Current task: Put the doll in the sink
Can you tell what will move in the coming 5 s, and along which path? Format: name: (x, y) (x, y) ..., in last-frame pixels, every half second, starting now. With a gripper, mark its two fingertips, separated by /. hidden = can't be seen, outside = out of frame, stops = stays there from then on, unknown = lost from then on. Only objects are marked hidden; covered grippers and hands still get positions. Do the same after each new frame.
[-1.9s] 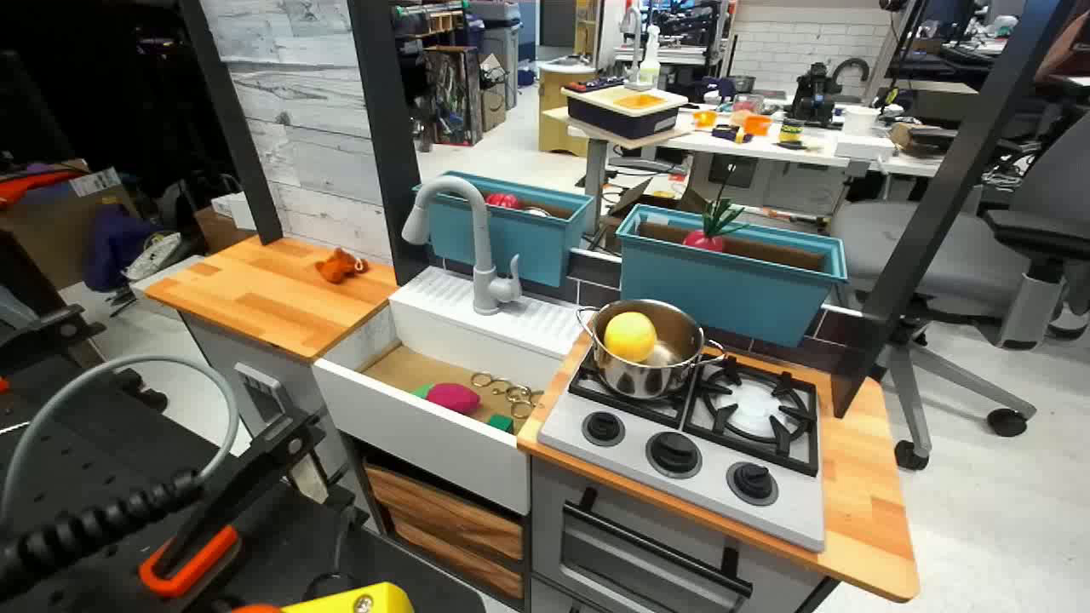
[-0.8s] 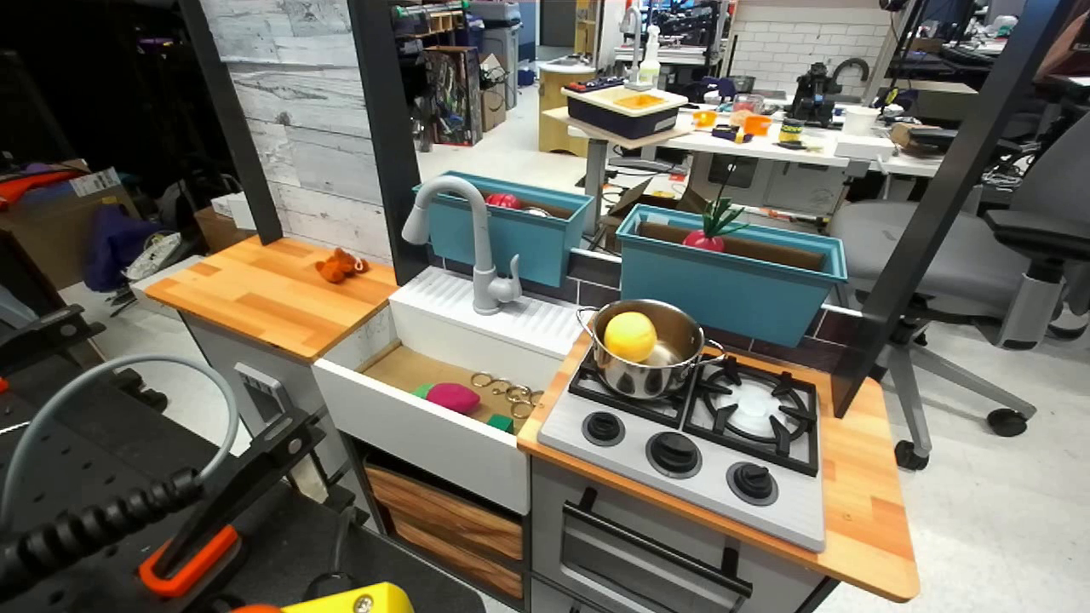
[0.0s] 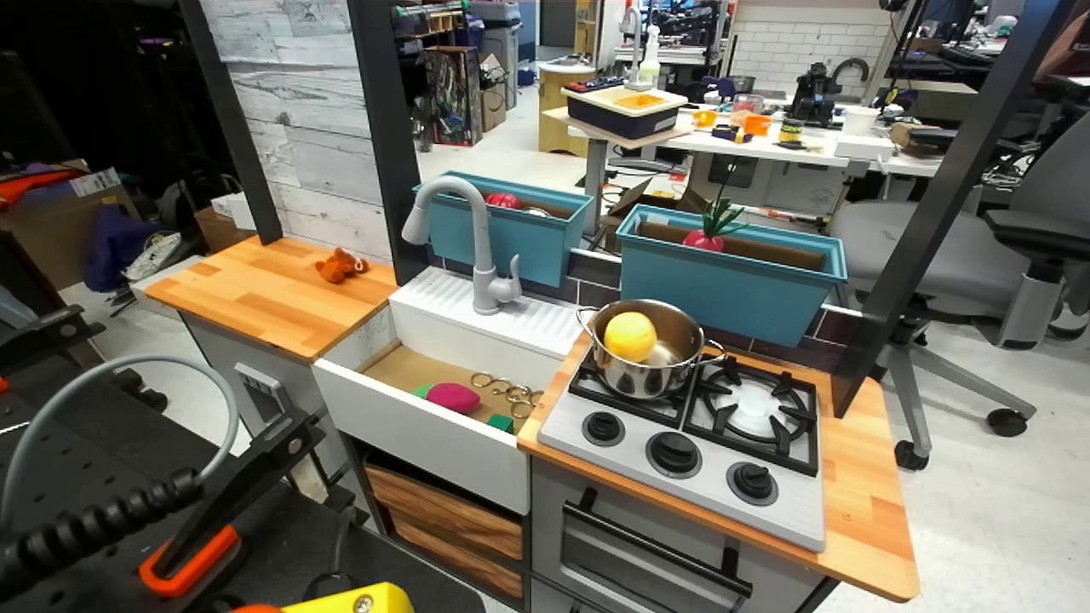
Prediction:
small orange plush doll: (341, 266) (341, 266) (341, 266) (341, 266) (341, 266) (341, 266) (341, 266) (341, 266) (337, 264) (338, 273) (325, 301)
gripper: outside outside outside (271, 143)/(223, 137) (316, 241)/(274, 234) (352, 260)/(316, 250) (355, 259)/(319, 249) (351, 280)/(317, 271) (346, 274)/(333, 270) (345, 281)/(340, 280) (331, 312)/(326, 310)

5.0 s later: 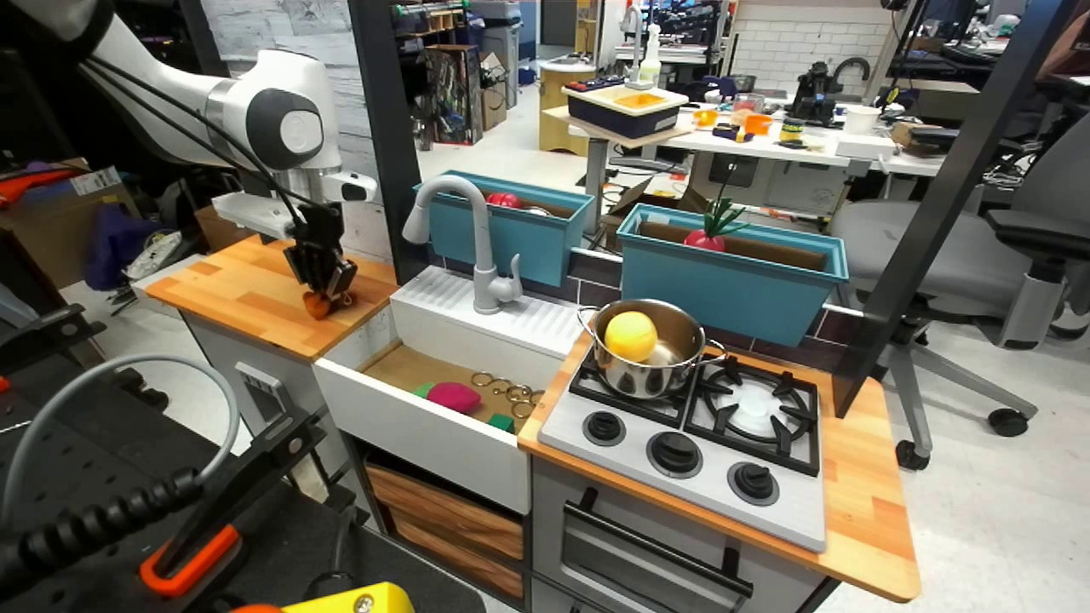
small orange plush doll: (325, 301) (344, 320) (367, 335) (406, 330) (420, 353) (417, 373) stops
gripper: (331, 312)/(326, 310) (334, 348)/(330, 345) (374, 347)/(370, 343) (411, 342)/(407, 338) (425, 365)/(421, 361) (424, 388)/(420, 384) (419, 387)/(415, 384) (420, 387)/(399, 372) (421, 383)/(388, 362) (399, 378)/(366, 356) (345, 333)/(311, 308)

